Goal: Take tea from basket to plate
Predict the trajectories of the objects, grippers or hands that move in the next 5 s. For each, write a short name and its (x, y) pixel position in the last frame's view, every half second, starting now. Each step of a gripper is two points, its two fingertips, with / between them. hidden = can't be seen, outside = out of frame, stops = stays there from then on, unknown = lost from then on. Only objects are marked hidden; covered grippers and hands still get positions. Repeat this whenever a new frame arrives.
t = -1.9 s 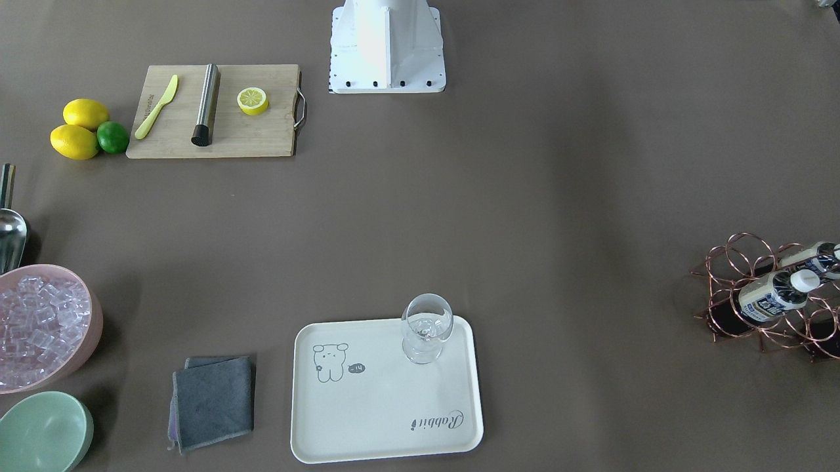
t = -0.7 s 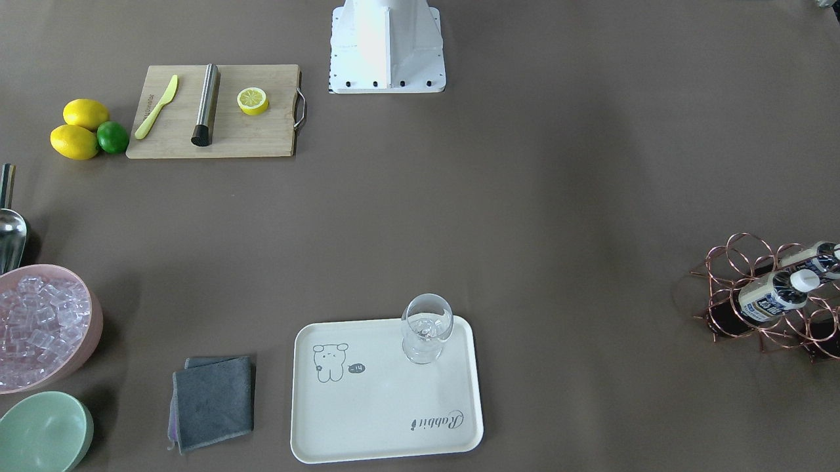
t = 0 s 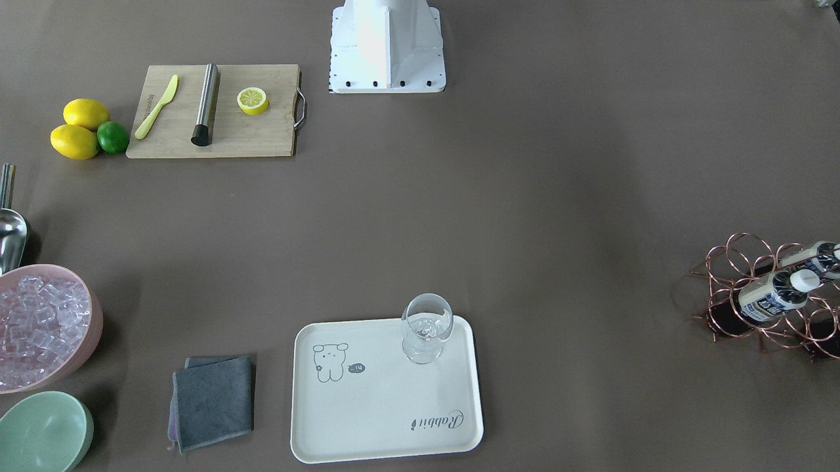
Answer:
copper wire basket: (786, 294) (786, 294) (786, 294) (786, 294) (786, 294) (786, 293) (786, 293) (785, 290) (767, 257) (749, 224) (685, 204)
tea bottle with white cap: (760, 302) (760, 302) (760, 302) (760, 302) (760, 302) (760, 301) (760, 301) (759, 298) (740, 272) (722, 246) (652, 229)
tea bottle with white cap: (799, 267) (799, 267) (799, 267) (799, 267) (799, 267) (799, 267) (799, 267) (798, 264) (782, 229) (765, 195) (694, 174)
tea bottle with white cap: (837, 333) (837, 333) (837, 333) (837, 333) (837, 333) (837, 333) (837, 332) (837, 329) (829, 293) (821, 257) (757, 231)
robot's left gripper: outside outside outside outside outside outside outside outside outside outside (818, 144)/(825, 157)

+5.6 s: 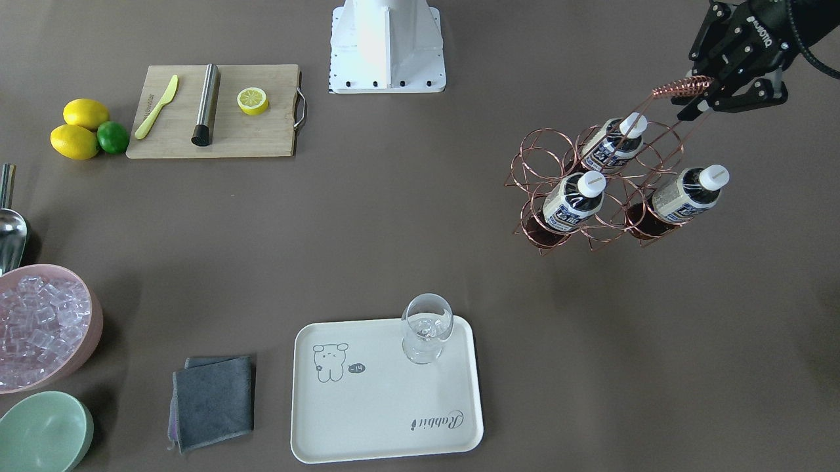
copper wire basket: (604, 181) (535, 161) (489, 159) (446, 159) (412, 158) (407, 155) (402, 152) (398, 152) (396, 158) (393, 164) (392, 166)
tea bottle with white cap: (564, 210) (500, 189) (450, 184) (401, 181) (364, 178) (359, 175) (355, 173) (351, 174) (349, 179) (347, 184) (346, 185)
tea bottle with white cap: (605, 149) (540, 130) (492, 130) (446, 131) (411, 132) (405, 131) (399, 130) (394, 131) (392, 136) stops
tea bottle with white cap: (675, 202) (607, 176) (556, 175) (507, 175) (469, 175) (462, 172) (455, 170) (450, 169) (448, 174) (447, 179) (446, 181)
robot's left gripper: (701, 110)/(707, 123) (612, 85)/(618, 98) (548, 75)/(553, 87) (493, 75)/(497, 86) (424, 79)/(426, 90) (403, 81)/(404, 92) (396, 91)/(397, 101) (395, 91)/(396, 101) stops
robot's right gripper: outside outside outside outside outside outside outside outside outside outside (35, 199)/outside

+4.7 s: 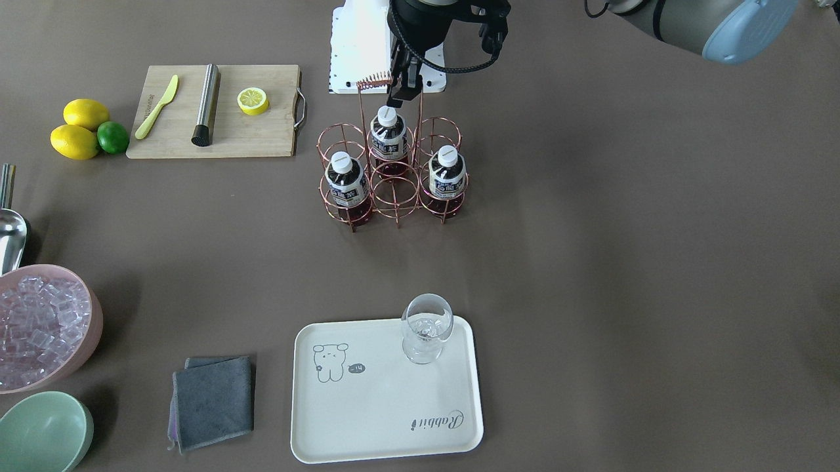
robot's right gripper: outside (96, 197)/(23, 242) (231, 163)/(175, 212) (293, 137)/(249, 185) (327, 127)/(293, 173) (341, 130)/(311, 171) (343, 142)/(322, 170) (348, 140)/(328, 168) (352, 141)/(332, 167) stops

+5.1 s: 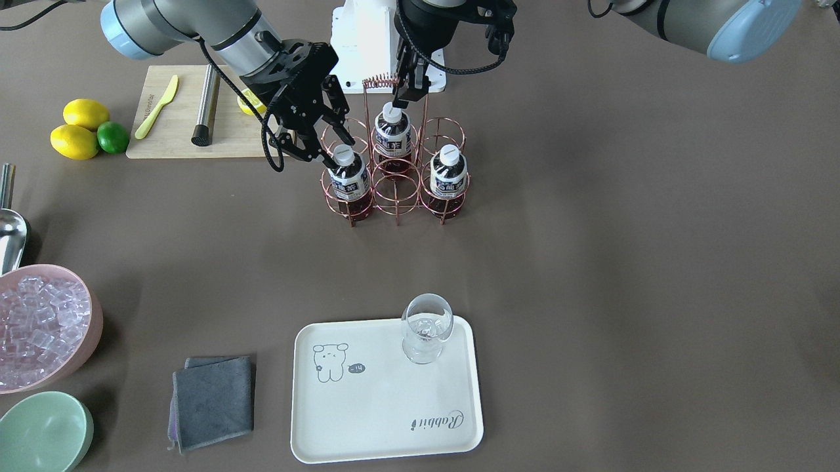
copper wire basket: (395, 163) (395, 163) (395, 163) (396, 163) (396, 163) (396, 163) (396, 163) (396, 163) (396, 164) (407, 168) (430, 177)
tea bottle with white cap: (348, 181) (348, 181) (348, 179) (348, 175) (348, 170) (346, 163) (344, 155) (338, 153) (332, 152) (299, 171) (237, 213)
tea bottle with white cap: (392, 138) (392, 138) (393, 138) (393, 138) (394, 137) (395, 136) (396, 137) (395, 138) (393, 139) (404, 143) (430, 150)
tea bottle with white cap: (448, 180) (448, 180) (448, 180) (448, 180) (448, 180) (448, 180) (448, 180) (448, 180) (449, 181) (463, 185) (492, 193)
robot's right gripper: (352, 146)/(336, 168) (353, 150)/(340, 168) (353, 152)/(342, 167) (352, 149)/(341, 164) (352, 138)/(342, 153) (350, 130)/(341, 145) (347, 117)/(337, 132) (335, 115)/(325, 131) (326, 110)/(315, 127) (304, 106)/(291, 124) (221, 150)/(201, 169)

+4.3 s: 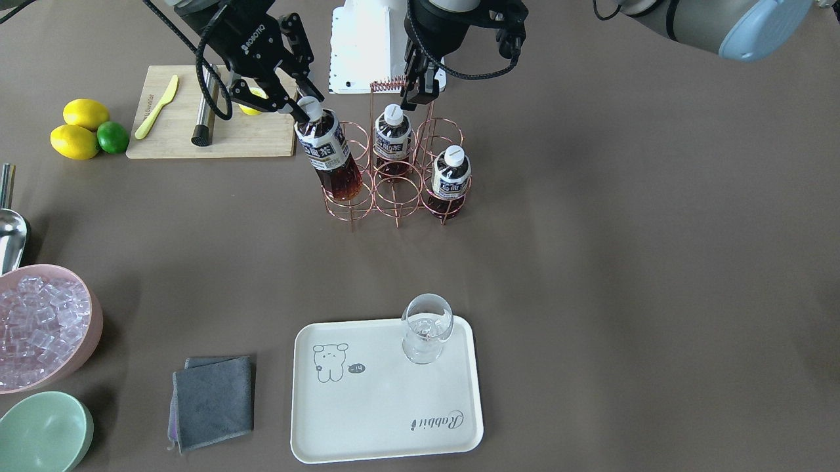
copper wire basket: (396, 164) (420, 173) (443, 182) (487, 191) (576, 201) (664, 212) (723, 235) (752, 262) (770, 287) (780, 303) (780, 309)
tea bottle with white cap: (328, 151) (266, 194) (204, 236) (182, 277) (238, 315) (295, 353) (328, 370) (339, 375) stops
tea bottle with white cap: (392, 140) (418, 147) (444, 154) (491, 162) (581, 173) (671, 184) (734, 208) (765, 236) (784, 262) (794, 278) (793, 283)
tea bottle with white cap: (449, 181) (478, 189) (508, 198) (557, 208) (646, 224) (736, 239) (796, 267) (820, 296) (830, 321) (835, 337) (835, 342)
robot's left gripper: (407, 100)/(408, 110) (409, 101)/(410, 111) (434, 102)/(435, 113) (528, 103)/(532, 115) (650, 117)/(656, 129) (752, 137)/(758, 149) outside outside outside outside outside
robot's right gripper: (320, 104)/(308, 121) (269, 120)/(252, 139) (166, 192)/(141, 210) (146, 264)/(117, 281) (227, 335)/(200, 353) (302, 353)/(278, 369) (338, 356)/(316, 370) (351, 360)/(329, 375) stops

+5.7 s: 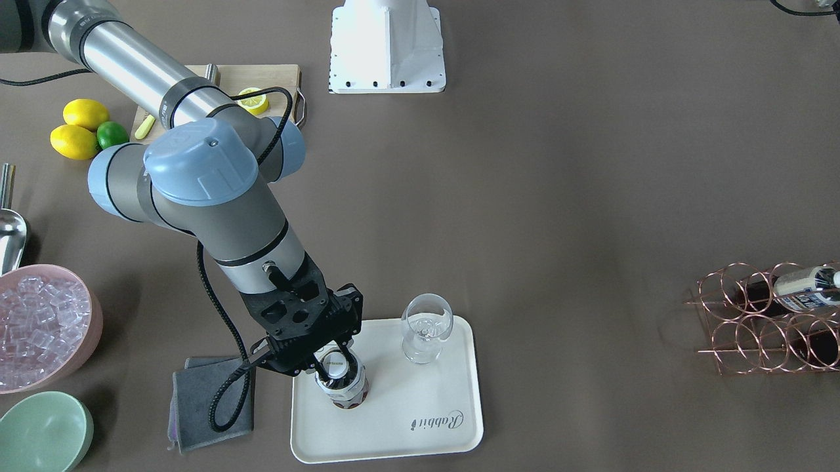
robot's right gripper: (350, 362)/(329, 377) (349, 361)/(329, 376) (346, 338)/(311, 364) (352, 300)/(296, 343) (248, 240)/(180, 284) (24, 204)/outside outside outside outside stops

